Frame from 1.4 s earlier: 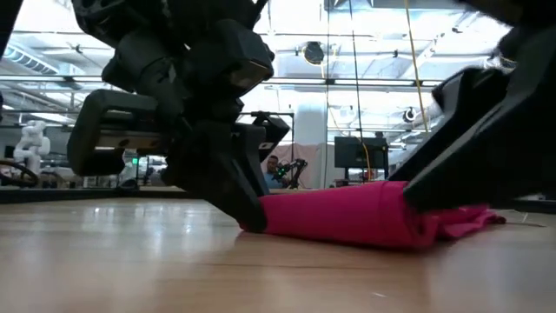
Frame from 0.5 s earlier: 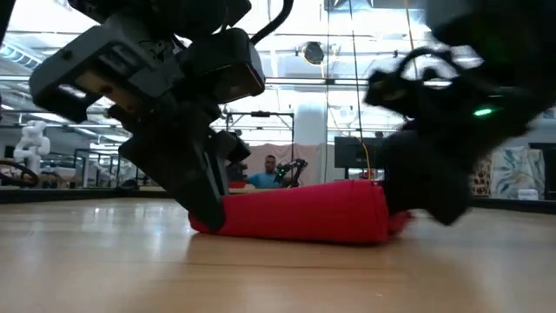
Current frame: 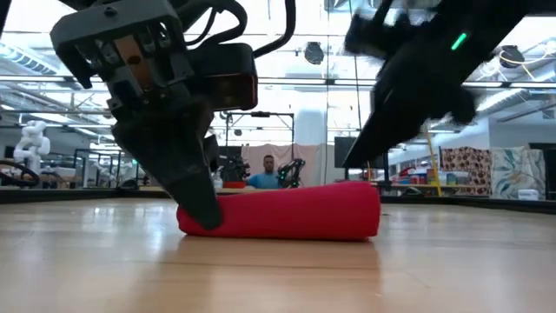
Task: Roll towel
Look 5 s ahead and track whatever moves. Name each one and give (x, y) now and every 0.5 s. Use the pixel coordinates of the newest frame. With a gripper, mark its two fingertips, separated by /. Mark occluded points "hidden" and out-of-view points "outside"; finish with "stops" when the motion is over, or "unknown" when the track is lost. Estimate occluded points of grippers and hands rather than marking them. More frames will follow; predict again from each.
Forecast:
red towel: (281, 212) (286, 212) (290, 212) (294, 212) (294, 213) (294, 215) (295, 214) (292, 213) (291, 214) (292, 214) (298, 212)
left gripper: (212, 227)/(209, 210) (219, 225)/(209, 209) (226, 224)/(209, 208) (234, 223)/(209, 208) (233, 223)/(209, 208) (233, 223)/(209, 208) (213, 217)/(220, 197) (197, 179)/(220, 167) (209, 211)/(233, 192) (225, 232)/(240, 211) (234, 229)/(240, 211)
right gripper: (350, 167)/(343, 164) (344, 178)/(341, 167) (337, 190)/(339, 169) (331, 201)/(336, 171) (330, 206)/(338, 179) (330, 220)/(337, 195) (324, 231)/(334, 206) (323, 229)/(335, 205) (318, 227)/(331, 206) (333, 227)/(341, 202) (377, 215)/(373, 183)

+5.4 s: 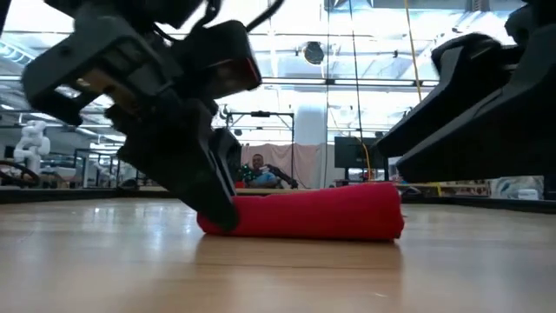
left gripper: (229, 229)/(236, 210) (233, 225)/(239, 208) (235, 223)/(240, 207) (233, 196)/(238, 188) (209, 179)/(234, 167) (224, 197)/(250, 176) (234, 208)/(258, 183) (248, 213)/(268, 187) (248, 224)/(266, 198) (245, 229)/(259, 205) (243, 223)/(253, 204)
right gripper: (399, 169)/(376, 148) (369, 200)/(360, 177) (350, 224)/(354, 198) (345, 234)/(360, 203) (343, 235)/(361, 202) (342, 235)/(361, 202) (342, 235)/(361, 202) (341, 235)/(361, 202) (342, 235)/(361, 202) (368, 235)/(380, 200) (407, 203)/(403, 174)

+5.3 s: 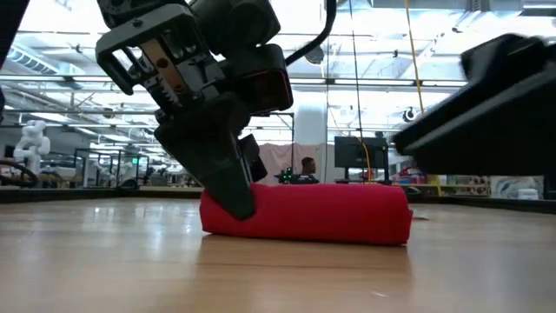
red towel: (306, 213) (306, 215) (305, 214) (306, 213) (307, 214) (309, 216) (318, 216) (333, 214) (323, 219) stops
left gripper: (246, 217)/(255, 201) (247, 218)/(255, 202) (238, 198)/(247, 187) (227, 161)/(239, 155) (227, 178)/(247, 158) (225, 227)/(253, 190) (240, 234)/(259, 204) (246, 229)/(257, 206) (225, 229)/(241, 206) (228, 230)/(242, 207) (231, 228)/(244, 207)
right gripper: (408, 154)/(394, 141) (360, 212)/(361, 190) (352, 216)/(365, 197) (350, 214)/(365, 197) (350, 214)/(365, 197) (350, 214)/(365, 197) (368, 203)/(377, 187) (413, 161)/(405, 152) (376, 196)/(369, 177) (381, 153)/(373, 142) (397, 210)/(387, 187)

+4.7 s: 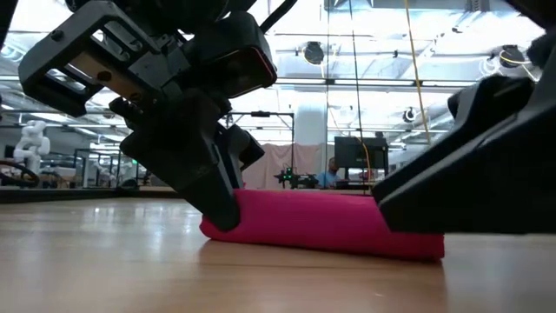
red towel: (322, 223) (321, 221) (297, 217) (293, 216) (289, 215) (290, 216) (291, 217) (291, 216) (287, 216) stops
left gripper: (229, 230)/(244, 207) (232, 228)/(244, 207) (219, 224)/(222, 206) (218, 225)/(209, 209) (218, 225)/(200, 212) (220, 226)/(207, 211) (222, 227)/(214, 209) (211, 152)/(224, 149) (199, 185)/(226, 162) (207, 239)/(231, 195) (215, 237)/(233, 195)
right gripper: (382, 214)/(374, 193) (407, 208)/(395, 183) (388, 140)/(393, 119) (385, 174)/(377, 150) (379, 204)/(364, 176) (358, 217)/(357, 184) (337, 229)/(350, 192) (325, 230)/(346, 195) (316, 228)/(339, 197) (310, 227)/(333, 197) (309, 227)/(333, 197)

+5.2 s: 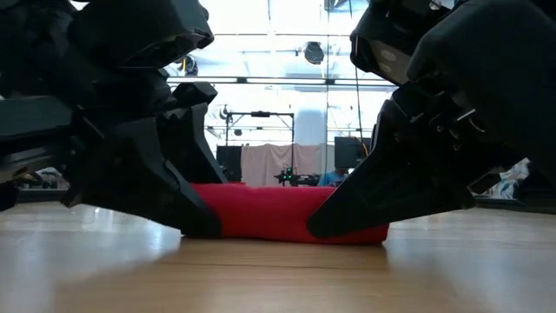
red towel: (283, 214) (279, 215) (281, 215) (294, 212) (307, 210) (300, 210) (300, 215) (312, 218) (309, 216) (280, 213) (245, 209)
left gripper: (215, 236)/(231, 196) (135, 250)/(203, 193) (181, 236)/(219, 190) (212, 232)/(235, 198) (242, 228)/(252, 205) (221, 222)/(235, 202) (221, 221)/(235, 201) (230, 217)/(243, 197) (291, 187)/(303, 184) (260, 179)/(272, 179) (204, 178)/(214, 176)
right gripper: (309, 227)/(333, 197) (310, 227)/(333, 197) (309, 227)/(333, 197) (345, 221)/(350, 190) (381, 216)/(368, 183) (382, 165)/(364, 144) (355, 193)/(348, 171) (360, 225)/(359, 198) (368, 245)/(362, 203) (339, 245)/(336, 201) (302, 240)/(304, 199)

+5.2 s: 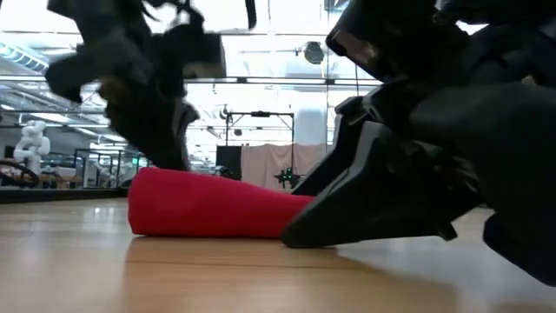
red towel: (229, 207) (216, 206) (207, 206) (207, 208) (208, 207) (222, 207) (237, 206) (237, 207) (240, 206) stops
left gripper: (177, 177)/(187, 175) (143, 165)/(161, 154) (108, 195)/(139, 170) (116, 230)/(147, 189) (127, 232)/(160, 191) (147, 231)/(165, 200) (156, 229)/(170, 204) (150, 217)/(169, 197) (155, 192)/(177, 182) (161, 168)/(185, 166) (163, 156)/(189, 158)
right gripper: (284, 238)/(289, 197) (267, 235)/(279, 195) (253, 232)/(274, 193) (250, 230)/(274, 192) (248, 230)/(274, 191) (265, 228)/(285, 184) (295, 201)/(301, 162) (302, 183)/(305, 154) (291, 203)/(306, 172) (280, 223)/(306, 190) (275, 234)/(307, 200)

